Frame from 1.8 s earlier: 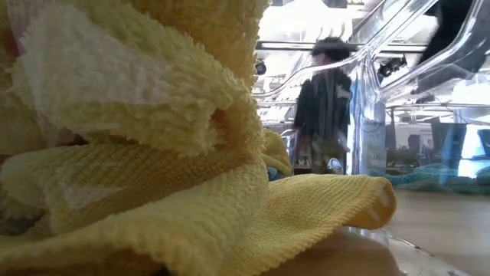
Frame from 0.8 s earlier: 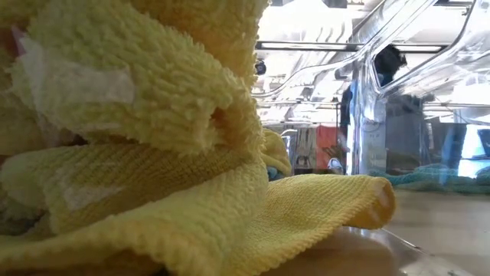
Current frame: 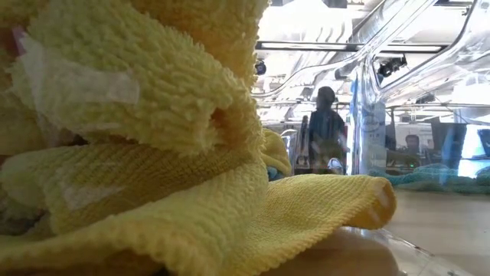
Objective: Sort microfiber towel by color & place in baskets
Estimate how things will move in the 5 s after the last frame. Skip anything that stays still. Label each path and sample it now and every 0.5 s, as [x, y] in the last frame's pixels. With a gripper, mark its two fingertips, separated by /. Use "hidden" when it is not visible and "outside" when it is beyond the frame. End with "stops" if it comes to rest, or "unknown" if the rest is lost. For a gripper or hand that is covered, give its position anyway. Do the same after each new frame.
teal towel: hidden hidden hidden hidden [275, 56] [253, 73] hidden hidden hidden hidden hidden
black gripper: outside outside outside outside outside [238, 65]/[245, 67] [229, 92]/[241, 96] [228, 110]/[247, 113] [233, 115]/[251, 118] [234, 100]/[253, 103] [247, 99]/[262, 102]

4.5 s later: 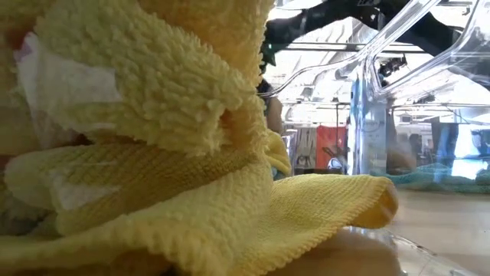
golden yellow towel: [156, 12] [156, 12] [156, 12] [156, 12] [156, 12] [156, 12] [156, 12] [156, 12] [157, 12] [164, 13] [171, 14]
black gripper: [234, 100]/[253, 103] [247, 99]/[262, 102] [281, 80]/[295, 83] [361, 83]/[374, 85] [399, 112]/[413, 116] [412, 109]/[447, 108] [417, 103]/[469, 97] [417, 103]/[469, 97] [416, 103]/[469, 97] [416, 102]/[471, 97] [416, 102]/[473, 98]

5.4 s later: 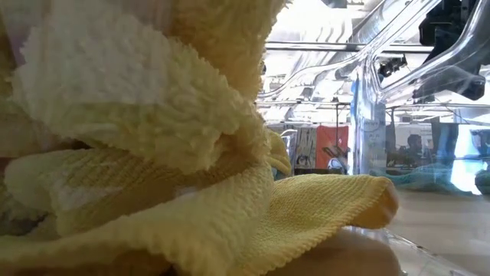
fluffy yellow towel: [139, 83] [158, 102] [165, 117] stops
ribbed yellow towel: [187, 212] [188, 220] [190, 226] stops
golden yellow towel: [176, 15] [359, 78] [387, 116] [386, 125] [384, 121] stops

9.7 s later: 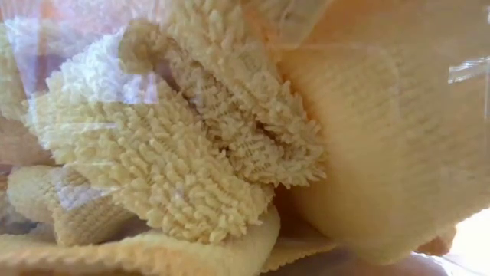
fluffy yellow towel: [164, 120] [164, 120] [164, 120] [164, 120] [164, 120] [163, 122] [161, 125] [156, 132] [154, 135] [156, 144] [160, 144]
ribbed yellow towel: [190, 228] [190, 228] [190, 228] [190, 228] [190, 228] [190, 228] [190, 230] [189, 234] [188, 235] stops

